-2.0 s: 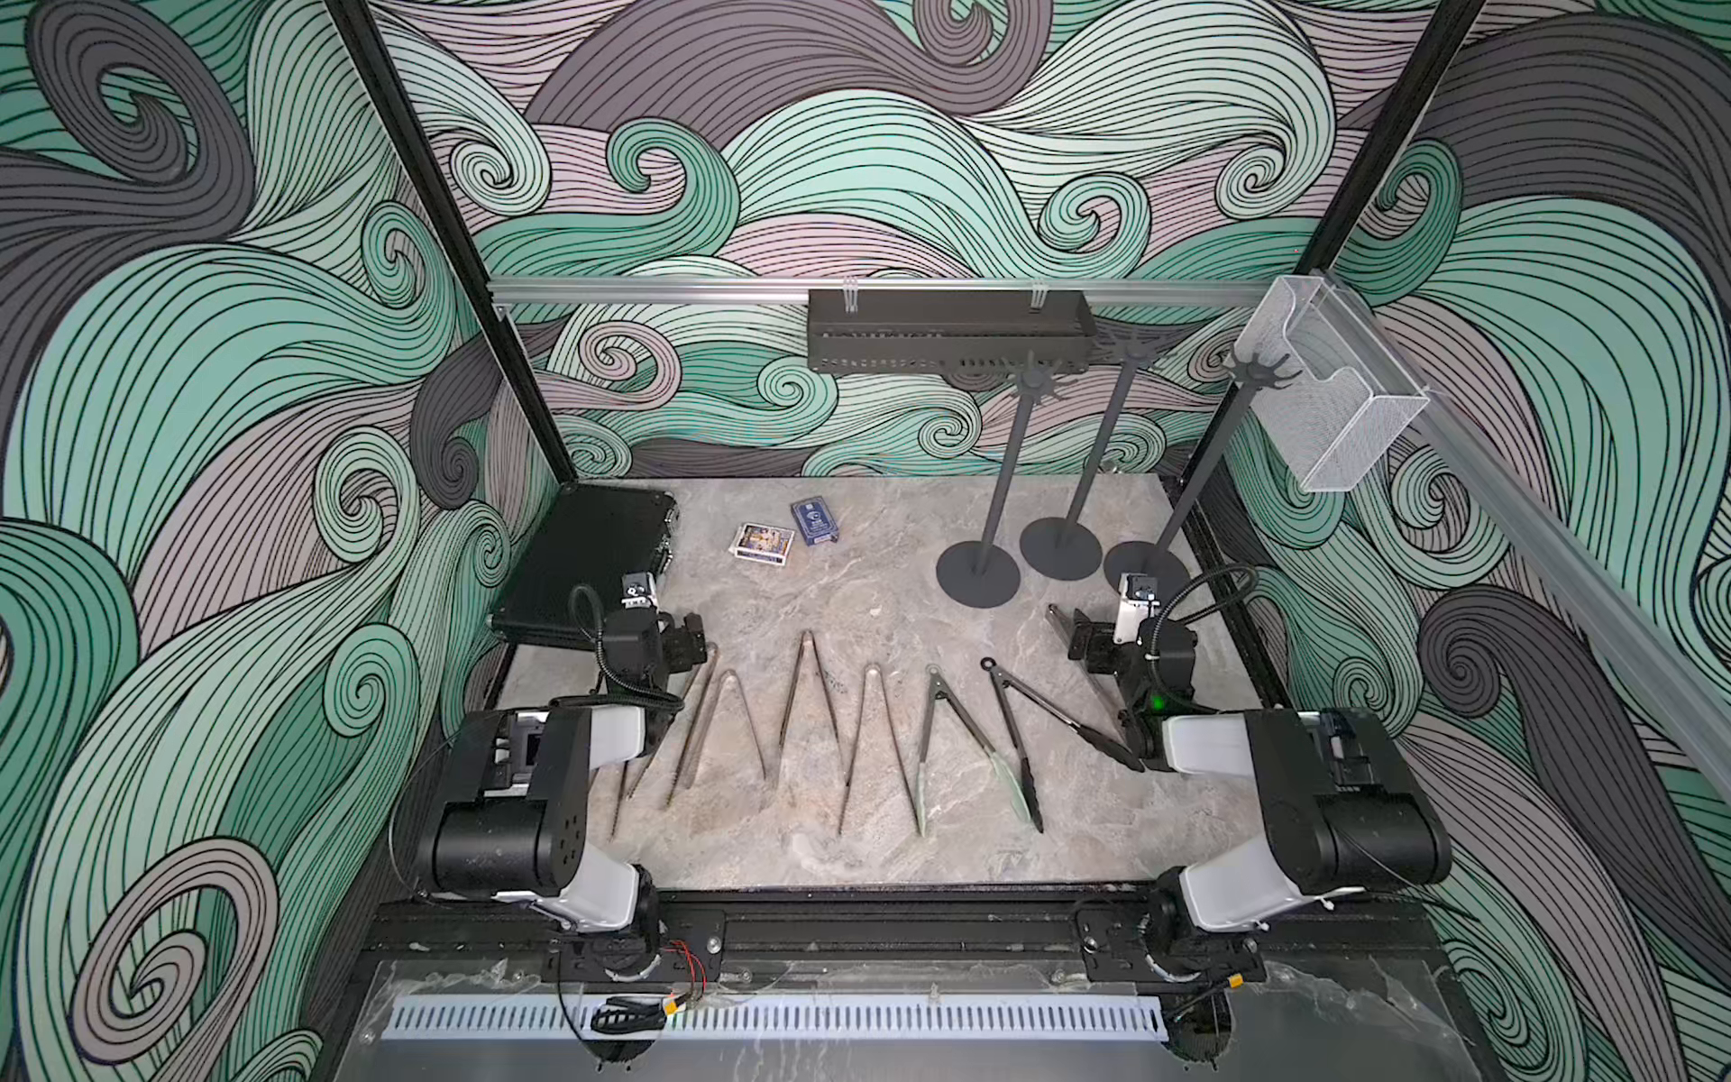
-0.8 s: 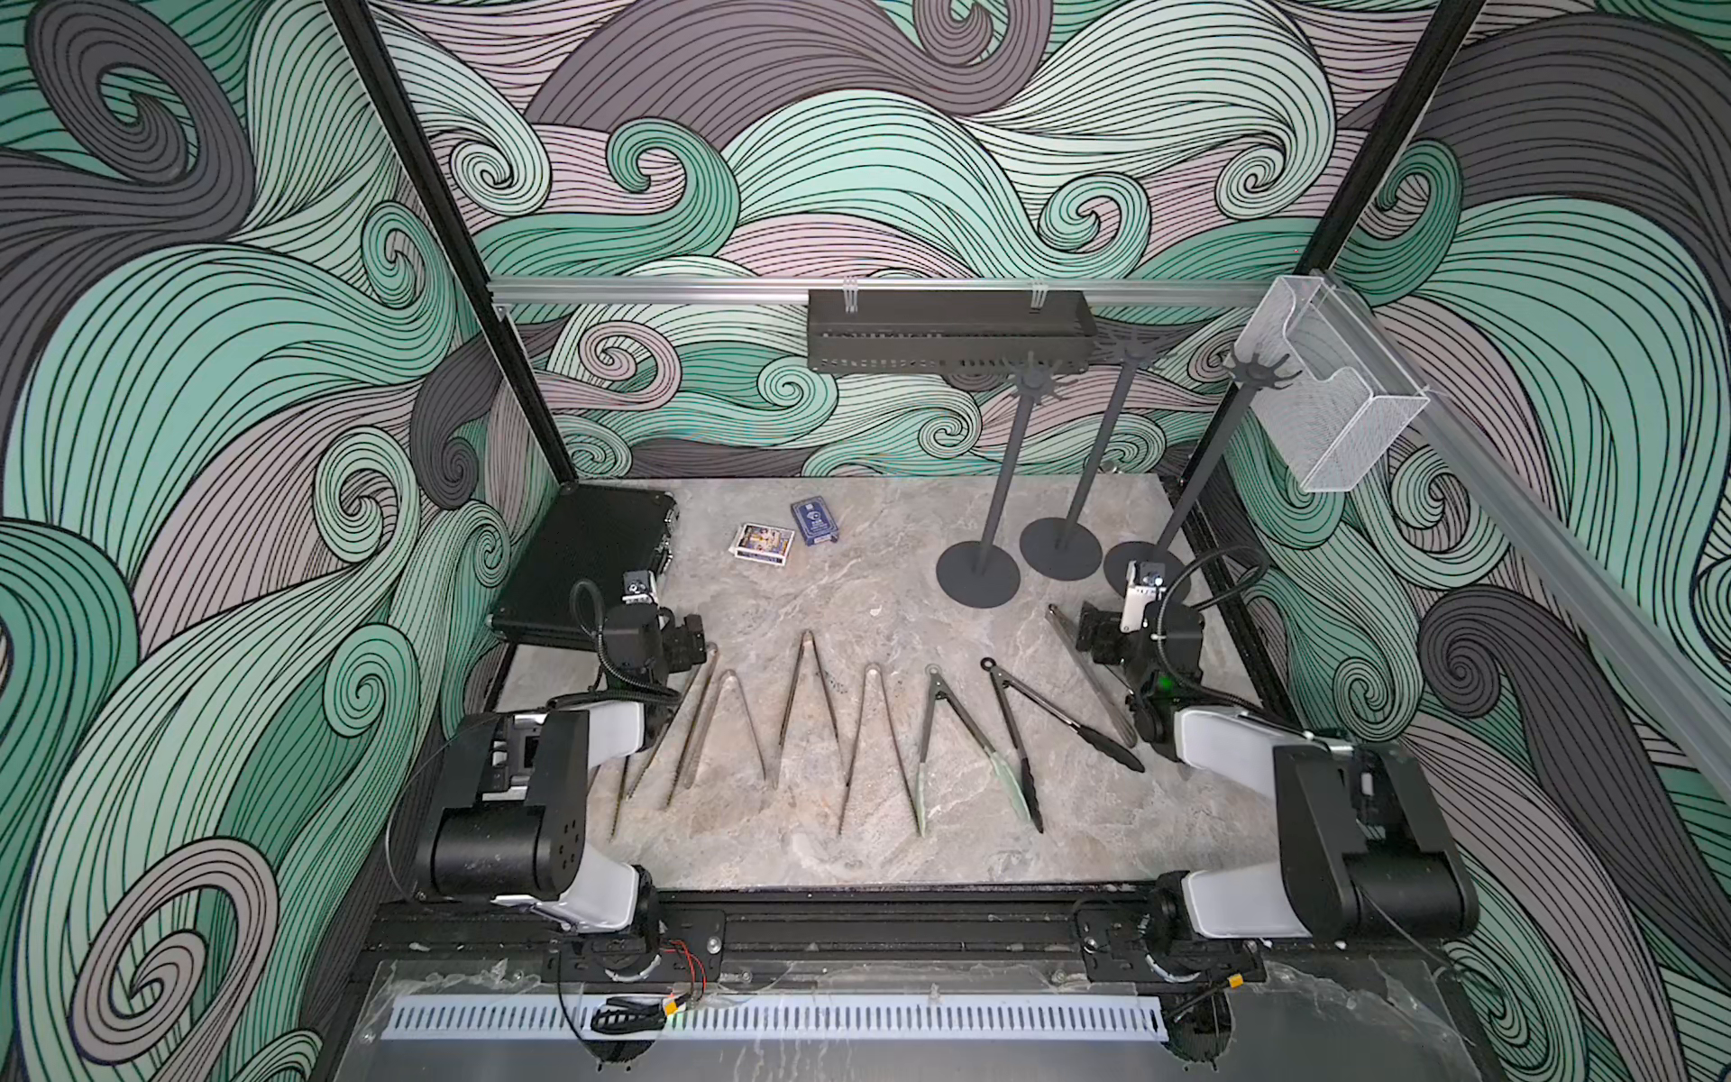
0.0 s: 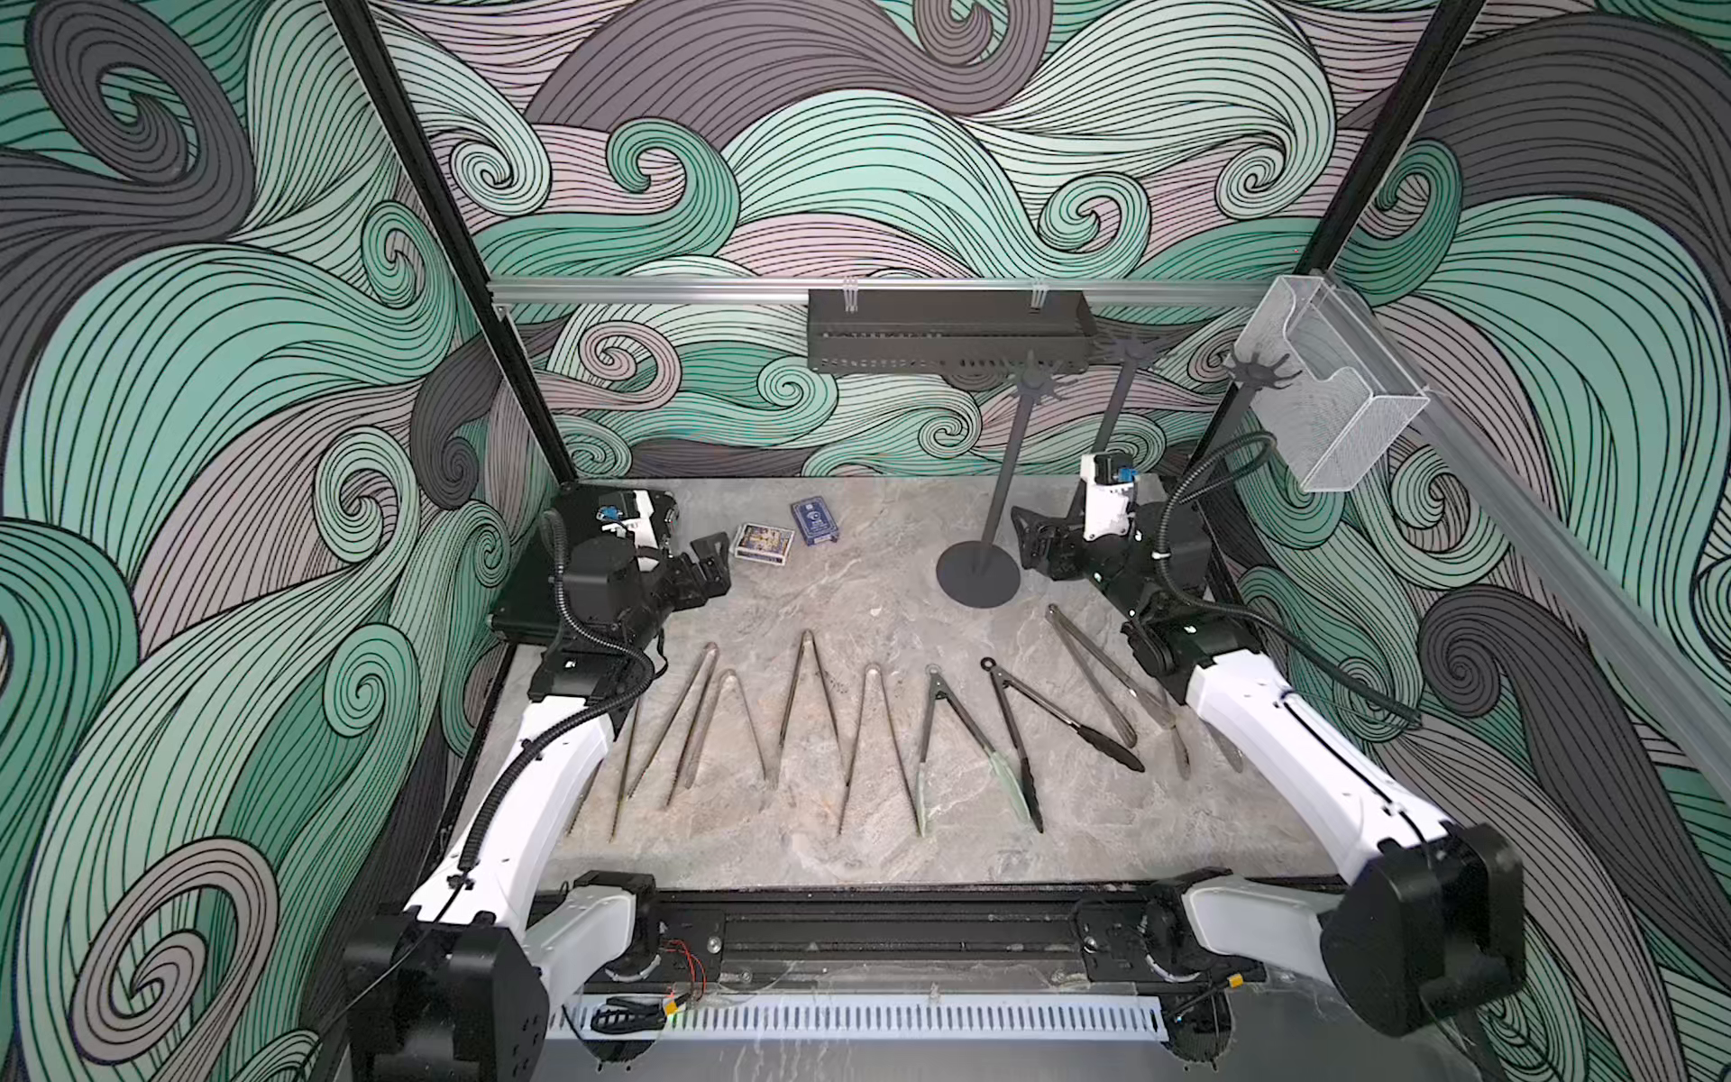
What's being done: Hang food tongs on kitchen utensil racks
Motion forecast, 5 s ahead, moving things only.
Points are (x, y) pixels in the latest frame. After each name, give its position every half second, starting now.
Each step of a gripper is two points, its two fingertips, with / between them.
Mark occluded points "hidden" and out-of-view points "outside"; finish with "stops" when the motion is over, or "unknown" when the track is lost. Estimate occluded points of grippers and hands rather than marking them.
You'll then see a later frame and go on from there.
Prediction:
dark grey utensil rack: (995, 503) (995, 503) (995, 503) (983, 507) (925, 522) (817, 522) (779, 514) (792, 530) (789, 515) (774, 503) (756, 522)
robot's left gripper: (660, 552)/(724, 538) (697, 547)/(761, 544) (699, 545)/(763, 544) (699, 546)/(763, 545) (659, 572)/(727, 556) (636, 603)/(706, 579) (653, 614)/(721, 593) (658, 617)/(725, 597) (656, 621)/(724, 602) (642, 630)/(713, 609) (641, 629)/(712, 608)
robot's right gripper: (1016, 511)/(1080, 502) (979, 487)/(1029, 482) (981, 470)/(1013, 466) (985, 473)/(995, 470) (916, 501)/(926, 496) (804, 493)/(813, 486) (762, 488)/(770, 481) (774, 504)/(782, 497) (784, 510)/(792, 503) (755, 471)/(763, 464) (734, 501)/(742, 494)

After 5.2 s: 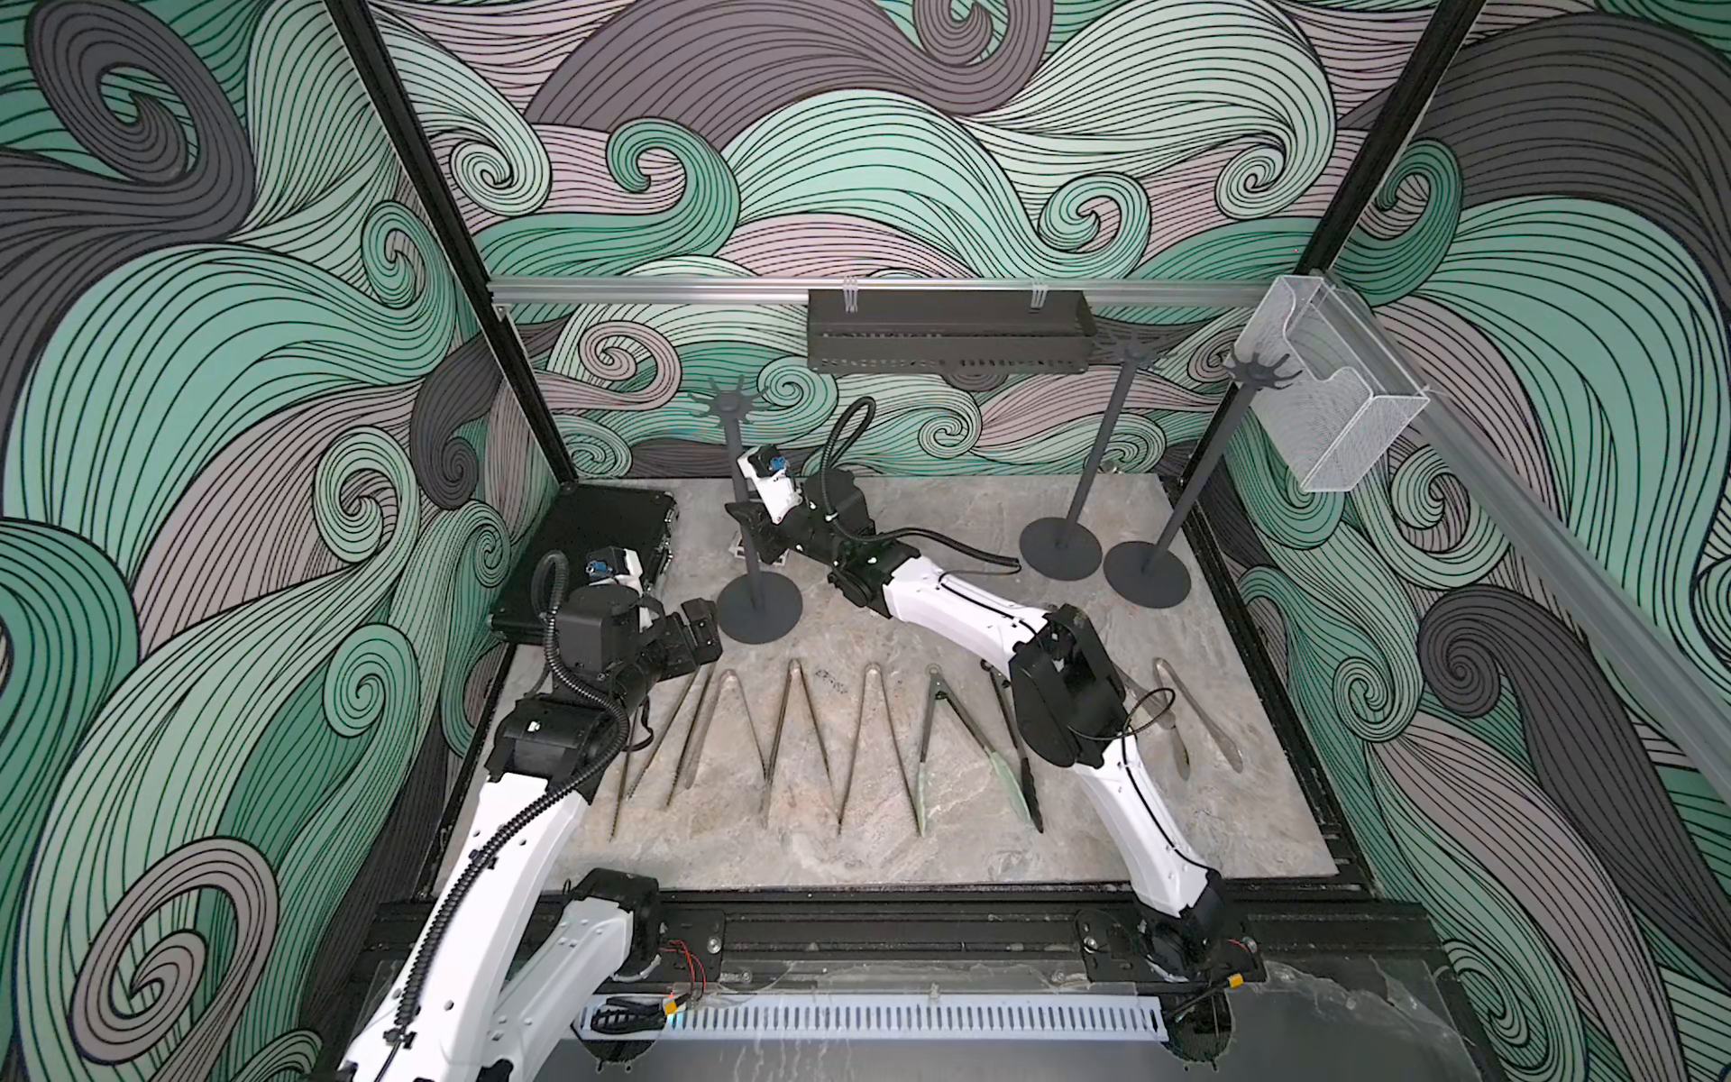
robot's left gripper: (641, 629)/(712, 608) (641, 629)/(712, 608) (642, 632)/(713, 611) (637, 637)/(708, 616) (627, 653)/(691, 631) (627, 683)/(665, 663) (619, 713)/(657, 693) (624, 736)/(656, 720) (629, 733)/(653, 721) (648, 725)/(666, 718) (653, 717)/(657, 715)
robot's right gripper: (731, 502)/(739, 495) (729, 501)/(737, 494) (724, 503)/(745, 486) (726, 521)/(775, 482) (777, 547)/(829, 505) (869, 666)/(912, 628) (909, 692)/(951, 653) stops

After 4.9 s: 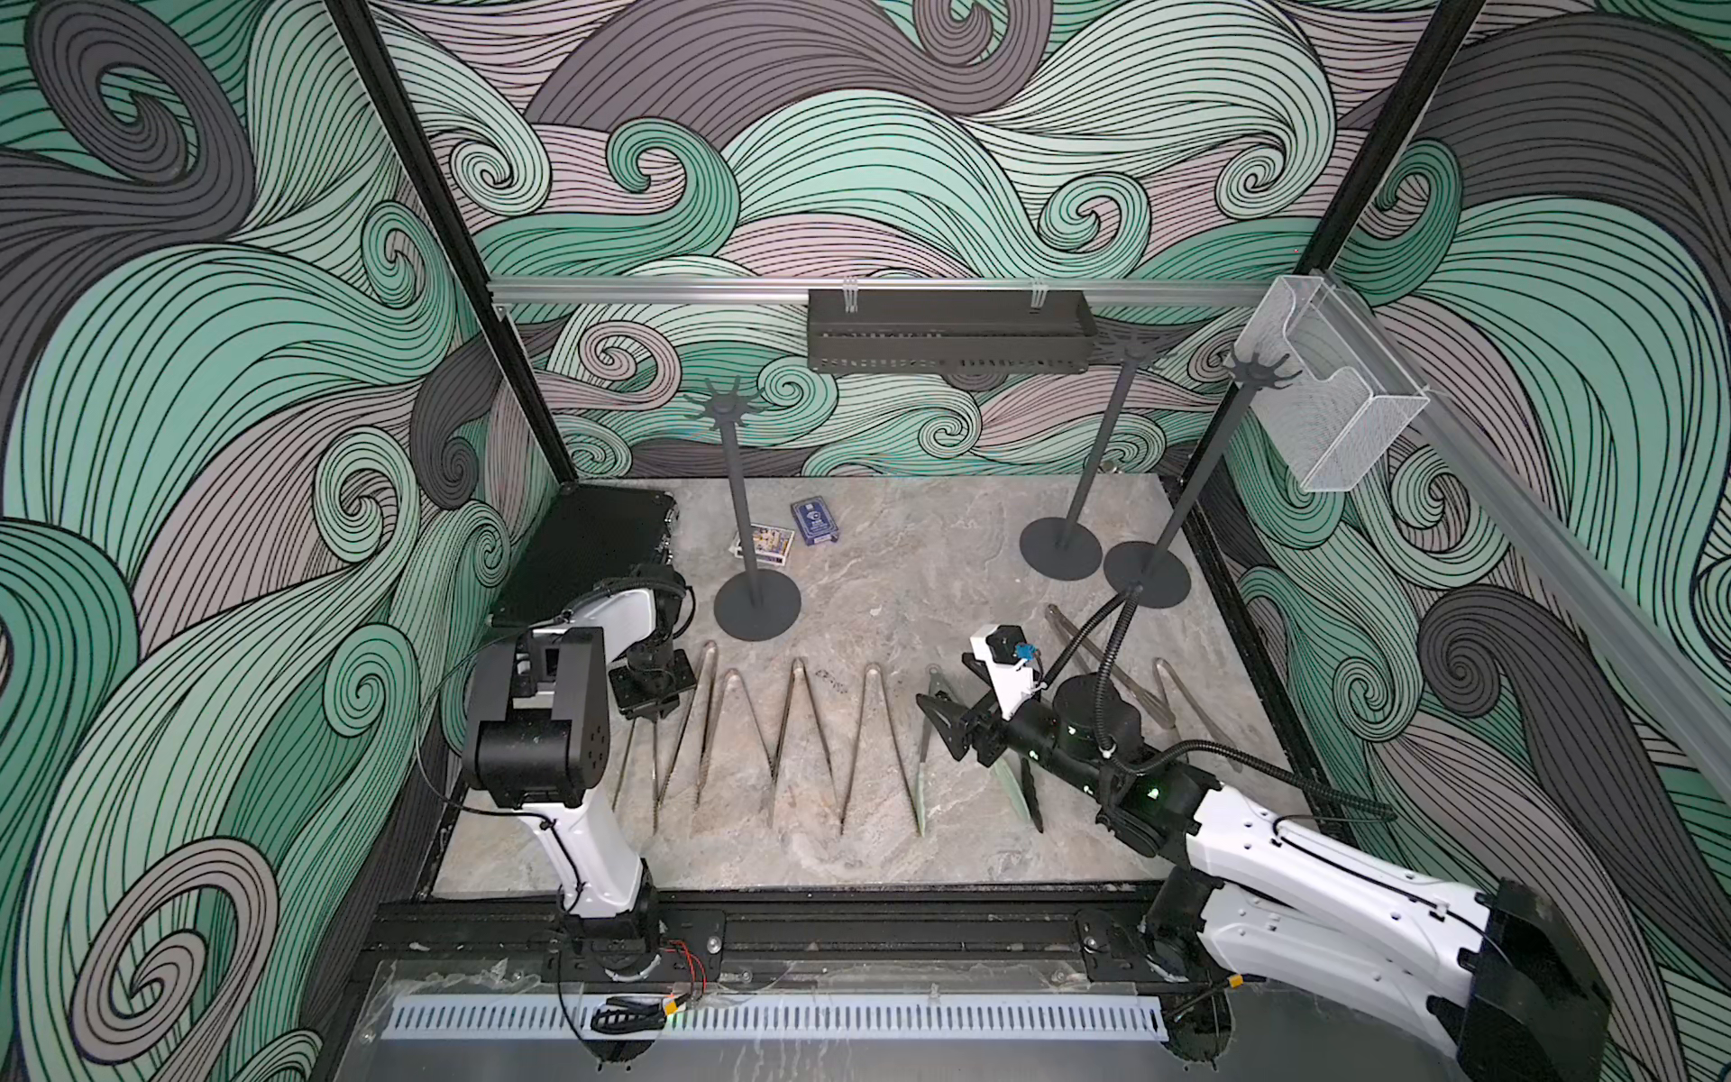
steel tongs: (641, 760) (651, 732) (641, 700) (639, 646) (676, 541) (677, 507) (679, 499) (682, 491) stops
robot's left gripper: (654, 720)/(660, 717) (653, 699)/(656, 699) (628, 654)/(631, 653) (645, 582)/(648, 582) (702, 531)/(705, 533) (686, 477)/(688, 479) (689, 462)/(691, 464) (693, 458)/(695, 460) (696, 458)/(698, 460) (706, 465)/(707, 467) (707, 469)/(709, 470)
robot's right gripper: (918, 697)/(960, 660) (917, 698)/(961, 660) (919, 696)/(963, 660) (949, 679)/(995, 641) (959, 673)/(1006, 636) (955, 673)/(1001, 638) (950, 677)/(995, 642) stops

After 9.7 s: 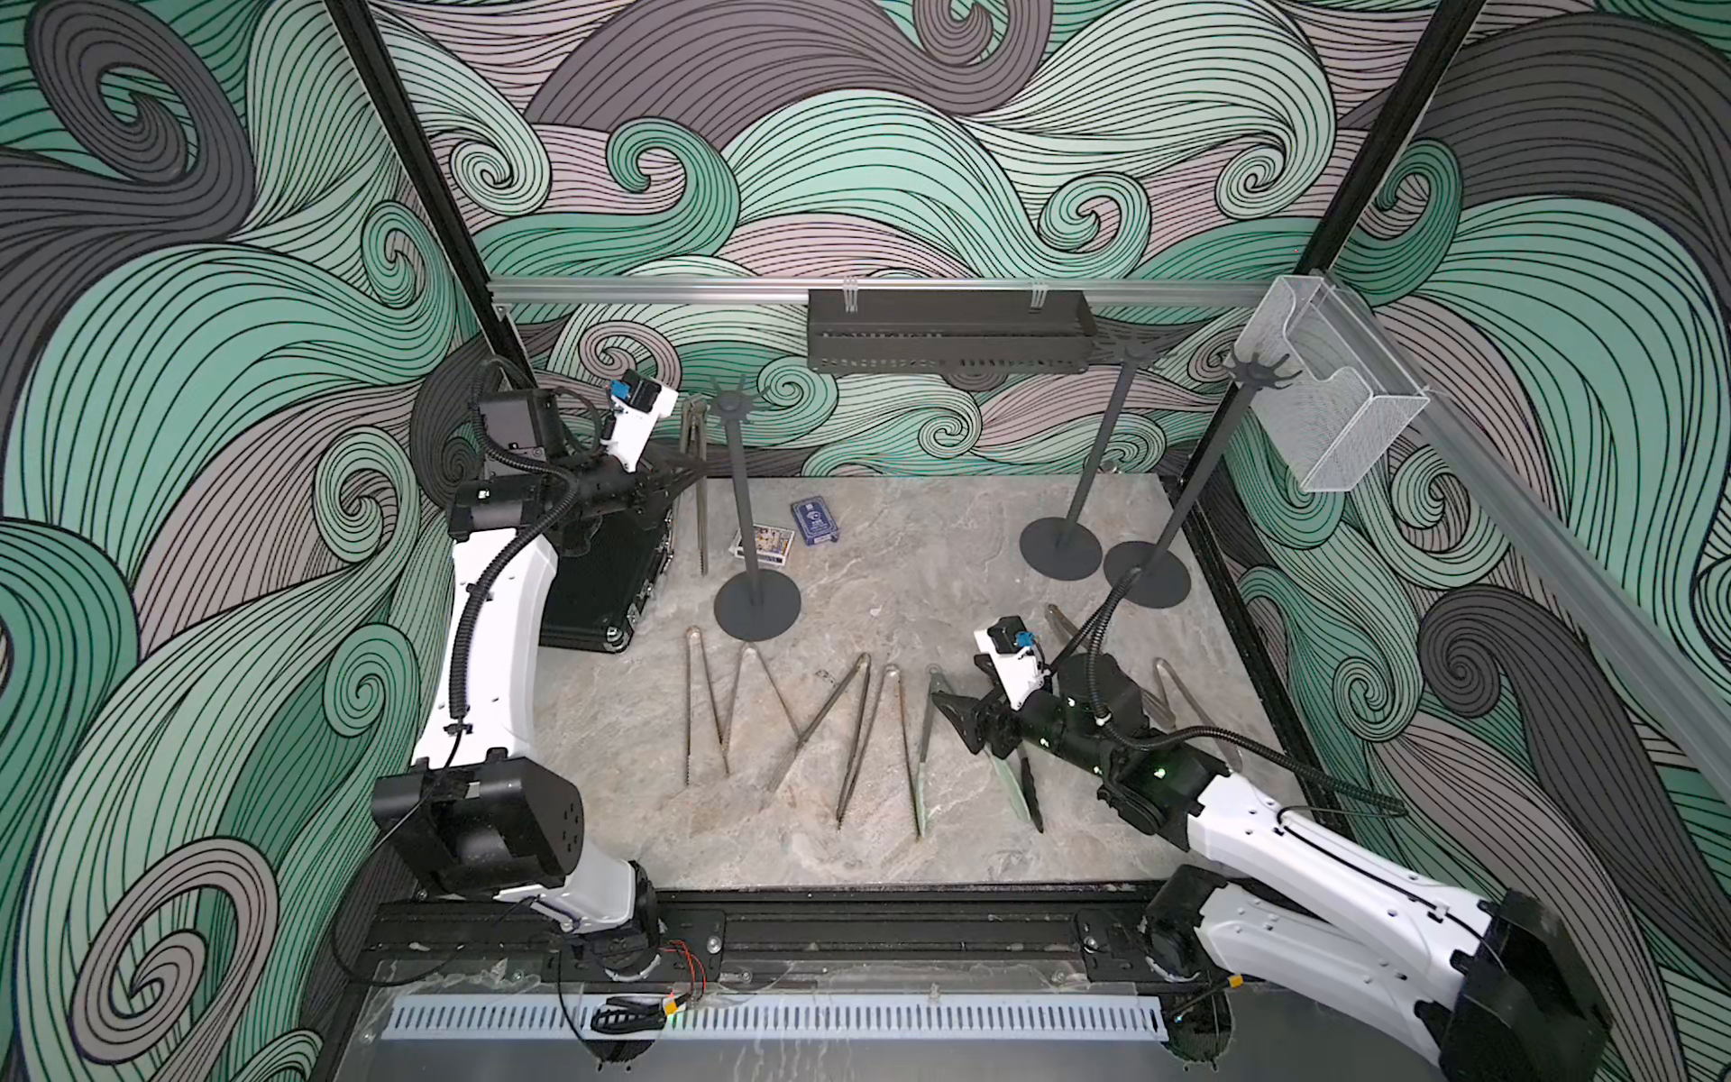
robot's left gripper: (703, 465)/(705, 466) (695, 461)/(696, 463) (699, 458)/(701, 459) (706, 459)/(707, 460) (709, 462)/(710, 463) (722, 480)/(723, 481) (712, 479)/(728, 492) (691, 481)/(727, 508) (637, 518)/(706, 534) (623, 596)/(692, 578) (621, 642)/(692, 618)
robot's right gripper: (933, 696)/(973, 662) (932, 696)/(971, 662) (931, 696)/(970, 662) (931, 698)/(970, 664) (930, 698)/(968, 664) (930, 698)/(968, 664) (930, 697)/(969, 663) (930, 696)/(973, 660) (981, 688)/(1037, 673) (944, 729)/(992, 710) (1001, 667)/(1050, 666)

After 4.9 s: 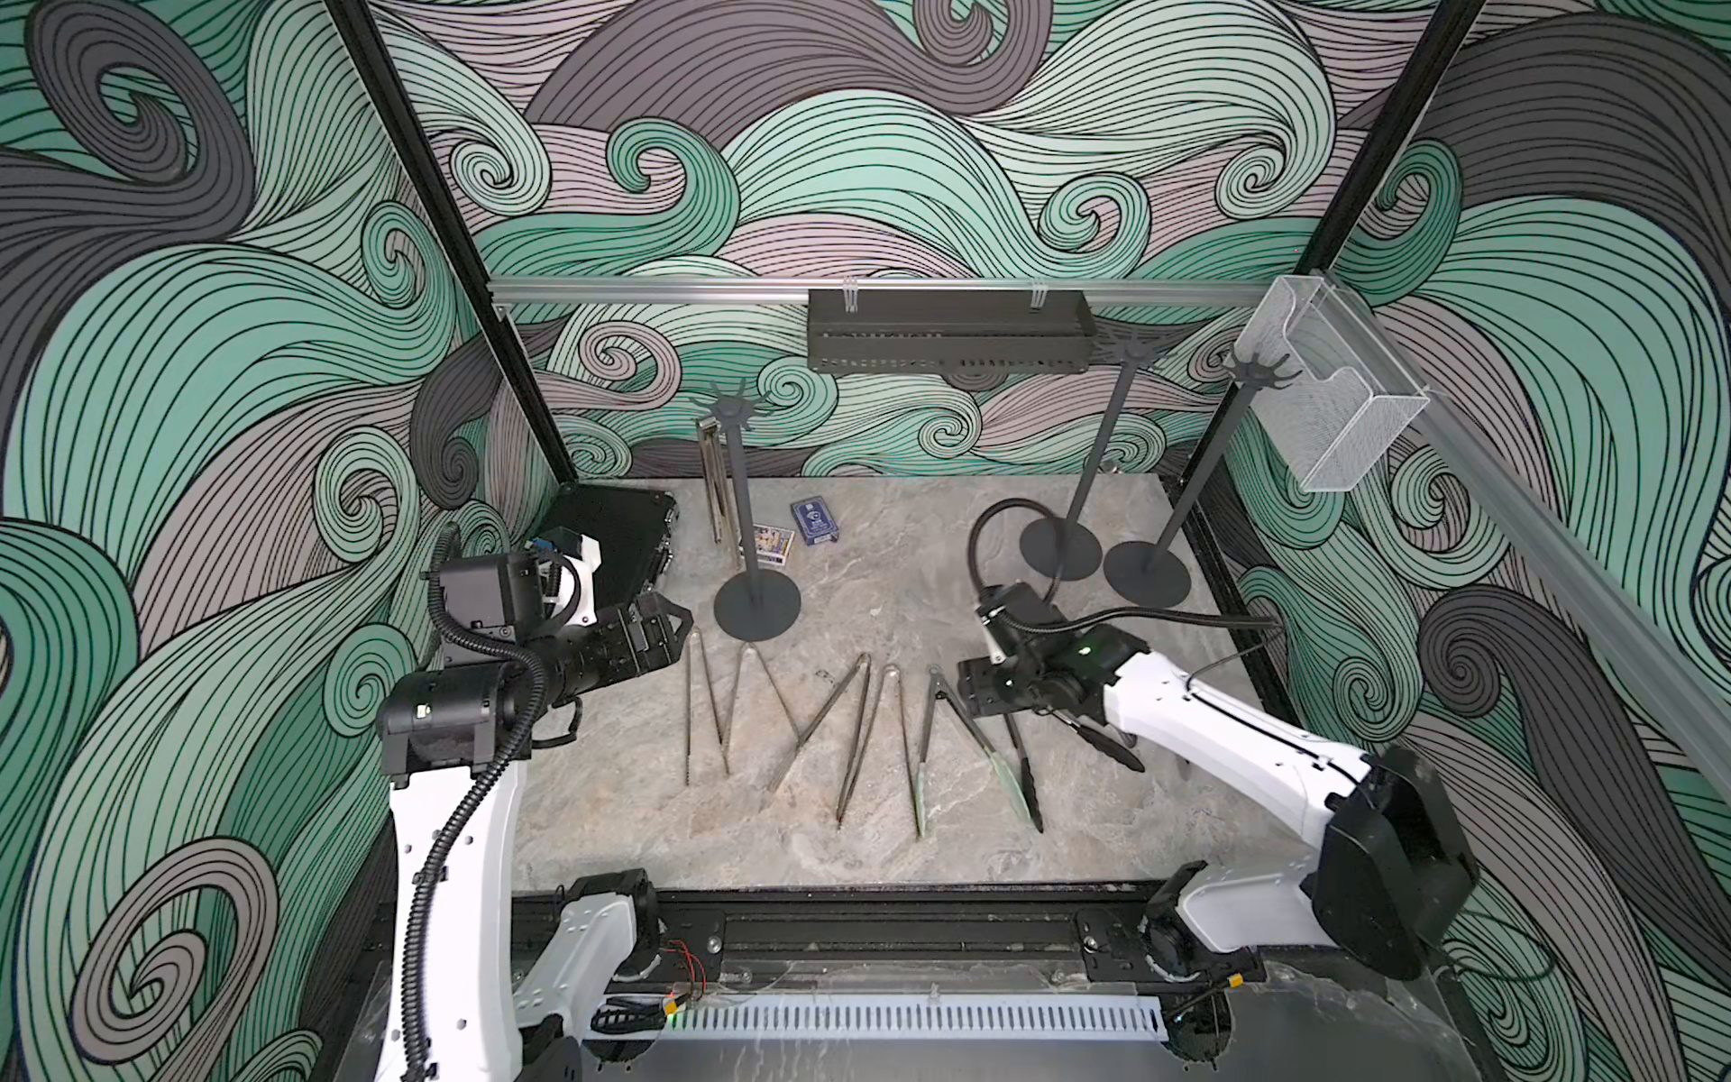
wide-tipped steel tongs: (1106, 674) (1106, 674) (1106, 674) (1102, 676) (1095, 677) (1059, 631) (964, 541) (871, 488) (851, 451) (847, 452) (829, 475)
robot's right gripper: (959, 691)/(1006, 683) (1054, 668)/(1100, 671) (1060, 657)/(1095, 658) (1060, 659)/(1078, 660) (1068, 664)/(1073, 664) (1052, 614)/(1056, 614) (935, 518)/(939, 516) (830, 471)/(834, 468) (846, 423)/(849, 420) (827, 439)/(828, 437) (806, 454)/(808, 451)

